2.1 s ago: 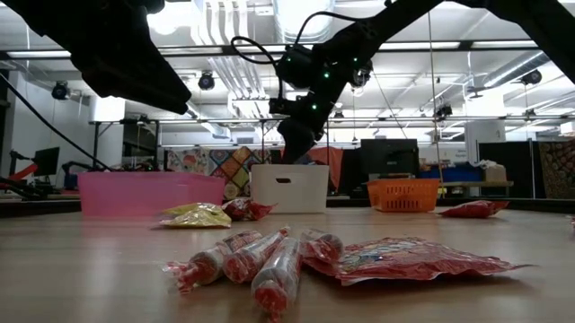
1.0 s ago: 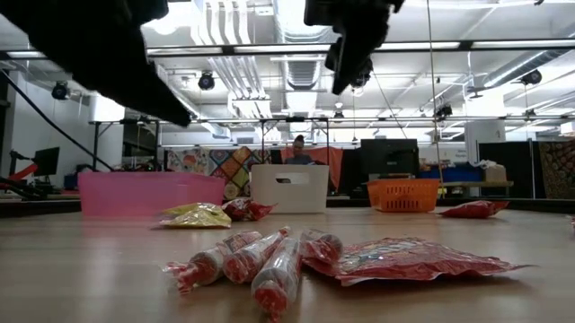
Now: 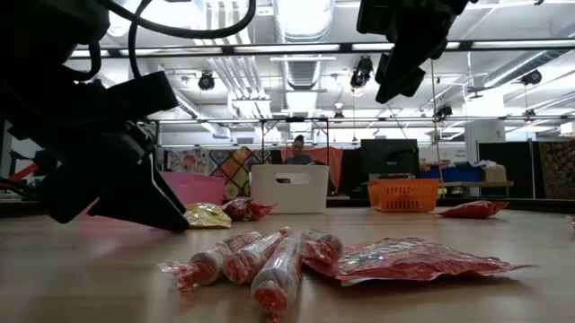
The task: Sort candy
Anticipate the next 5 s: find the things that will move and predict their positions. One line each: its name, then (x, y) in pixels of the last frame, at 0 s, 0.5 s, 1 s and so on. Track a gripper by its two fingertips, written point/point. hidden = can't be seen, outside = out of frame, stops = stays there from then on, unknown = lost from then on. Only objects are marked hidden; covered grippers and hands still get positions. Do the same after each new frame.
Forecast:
yellow Sour Patch packet: (199, 218) (202, 217) (199, 207) (206, 194) (210, 194) (216, 172) (227, 119) (233, 86) (218, 85) (180, 112) (155, 151)
robot's left gripper: (176, 221)/(178, 238) (173, 239)/(173, 242) (180, 194)/(180, 194) (193, 167)/(193, 167) (202, 163)/(202, 163) (207, 139)/(207, 139) (206, 94)/(206, 87) (219, 96)/(222, 92) (217, 89)/(217, 89) (162, 110)/(162, 110) (135, 163)/(135, 163)
robot's right gripper: (385, 88)/(380, 100) (377, 102)/(372, 113) (330, 93)/(323, 99) (269, 153)/(264, 154) (217, 187)/(219, 184) (234, 179)/(234, 179) (253, 109)/(253, 109) (244, 83)/(244, 83) (239, 73)/(240, 83) (252, 75)/(258, 88) (253, 78)/(260, 91)

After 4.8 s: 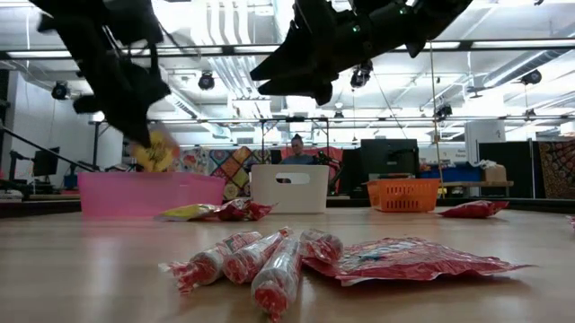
robot's left gripper: (144, 146)/(144, 146) (130, 166)/(132, 166) (158, 138)/(164, 135) (166, 47)/(164, 38) (170, 22)/(166, 7) (164, 13)/(159, 1) outside (196, 37)/(191, 30) (170, 38)/(163, 32) (170, 56)/(165, 51) (166, 48)/(161, 43)
robot's right gripper: (253, 78)/(259, 90) (253, 78)/(260, 91) (259, 81)/(266, 100) (298, 80)/(309, 114) (470, 141)/(476, 139) (471, 172)/(477, 167) (445, 177)/(451, 174) (430, 171)/(436, 171) (426, 173)/(430, 173) (417, 173)/(420, 174) (416, 173)/(418, 174)

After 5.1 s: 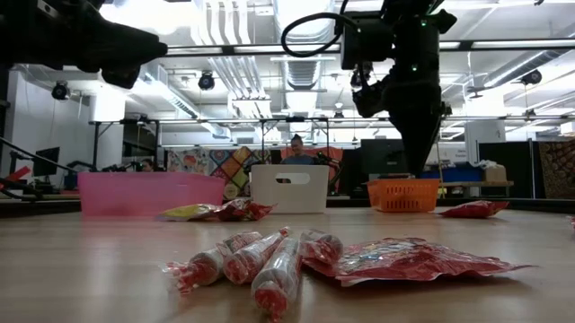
red candy packet: (474, 210) (474, 210) (474, 210) (474, 210) (474, 210) (473, 209) (470, 207) (456, 190) (397, 136) (387, 143) (392, 171)
robot's left gripper: (163, 48)/(158, 42) (153, 48)/(147, 43) (142, 45)/(136, 39) (131, 46)/(125, 39) (116, 41)/(106, 33) (129, 62)/(122, 56) (135, 62)/(130, 56) (138, 65)/(133, 60) stops
robot's right gripper: (415, 173)/(417, 174) (408, 172)/(409, 173) (406, 172)/(408, 173) (404, 172)/(406, 173) (402, 171)/(405, 174) (460, 196)/(465, 193) (477, 223)/(481, 218) (465, 198)/(465, 198) (387, 127)/(387, 127) (391, 149)/(391, 149) (397, 180)/(398, 179)

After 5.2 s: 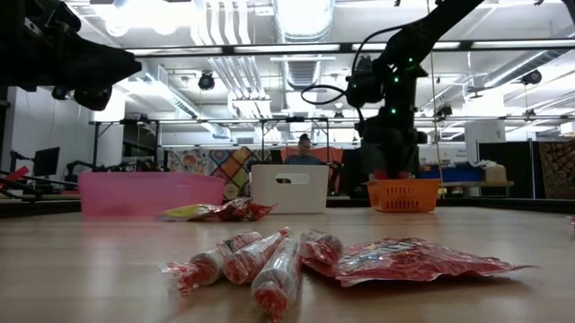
robot's left gripper: (138, 66)/(133, 60) (139, 68)/(135, 61) (140, 69)/(136, 63) (144, 79)/(143, 73) stops
robot's right gripper: (394, 180)/(398, 179) (388, 161)/(395, 160) (359, 132)/(364, 135) (365, 144)/(367, 145) (349, 128)/(350, 129) (343, 118)/(344, 119) (340, 92)/(340, 95) (462, 133)/(463, 137) outside outside outside

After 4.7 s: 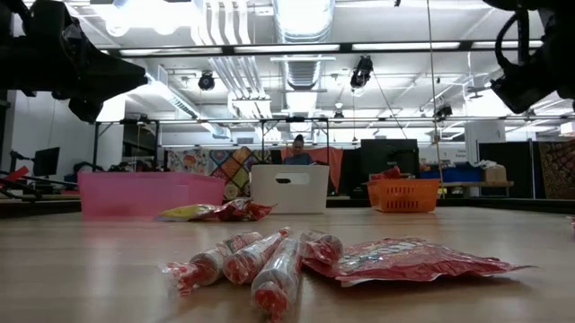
yellow Sour Patch packet: hidden hidden hidden hidden (418, 113) (314, 66) (268, 54) (238, 48) (231, 48) (232, 51) (233, 54)
flat red candy packet: (573, 222) (573, 222) (567, 225) (561, 229) stops
robot's left gripper: (144, 79)/(143, 73) (144, 79)/(143, 73) (144, 79)/(143, 73) (144, 77)/(143, 71) (144, 70)/(142, 63) (147, 63)/(146, 55) (160, 60)/(158, 49) (183, 67)/(181, 52) (202, 80)/(204, 69) (213, 78)/(215, 66) (231, 70)/(235, 61)
robot's right gripper: outside outside outside outside (403, 91)/(403, 91) (317, 62)/(317, 62) (281, 55)/(281, 55) (251, 43)/(251, 43) (244, 43)/(245, 43) (251, 46)/(251, 47) (248, 50)/(248, 50)

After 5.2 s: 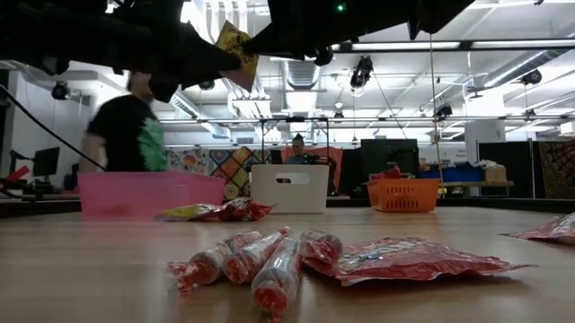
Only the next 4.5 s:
yellow Sour Patch packet: (234, 56) (214, 84) (194, 113) (180, 138) (170, 161) hidden hidden hidden hidden hidden
robot's left gripper: (236, 68)/(237, 65) (231, 71)/(231, 71) (196, 114)/(196, 114) (175, 146)/(175, 146) (165, 165)/(165, 165) (155, 179)/(160, 178) (151, 167)/(157, 165) (178, 138)/(182, 134) (196, 109)/(195, 105) (226, 151)/(227, 148)
robot's right gripper: (248, 51)/(248, 51) (246, 50)/(253, 55) (274, 62)/(282, 68) (281, 80)/(290, 85) (282, 83)/(291, 88) (283, 85)/(292, 90) (286, 90)/(295, 95) stops

